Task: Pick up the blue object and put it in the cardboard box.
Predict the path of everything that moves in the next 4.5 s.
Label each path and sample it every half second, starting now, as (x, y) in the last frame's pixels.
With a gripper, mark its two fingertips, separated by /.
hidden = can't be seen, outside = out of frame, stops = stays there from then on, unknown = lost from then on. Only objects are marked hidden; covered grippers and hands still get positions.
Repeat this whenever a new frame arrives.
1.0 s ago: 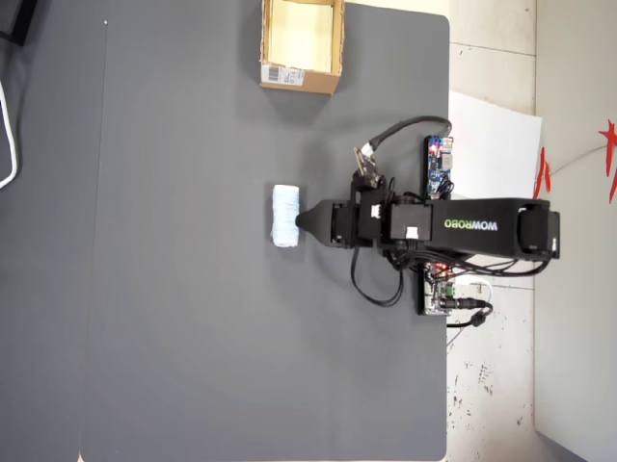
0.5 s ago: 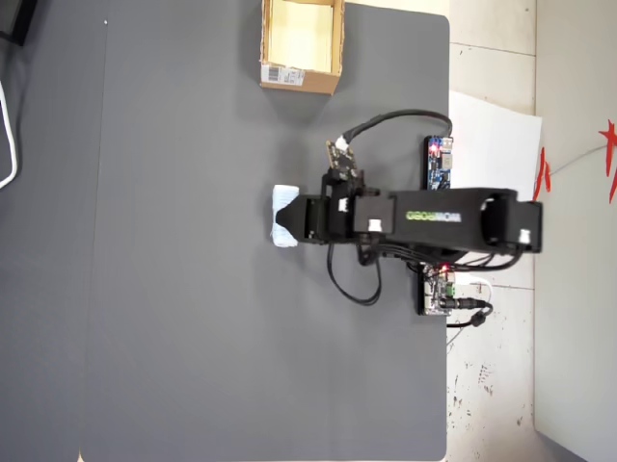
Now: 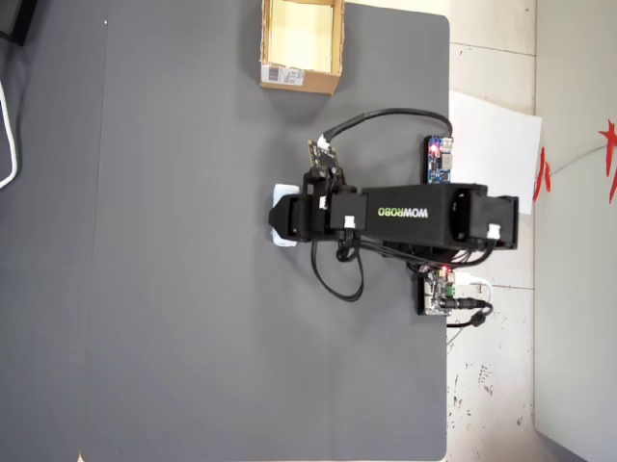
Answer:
light blue spool of twine: (285, 216) (289, 202) (292, 146) (294, 91) (293, 50) (290, 20) (289, 14) stops
black robot gripper: (269, 217)/(299, 218) (274, 205)/(300, 208) (280, 140)/(301, 151) (287, 76)/(303, 94) (294, 34)/(307, 61) (301, 7)/(313, 44) (300, 65)/(310, 92) (298, 143)/(305, 157) (295, 221)/(300, 222) (299, 225)/(303, 225)

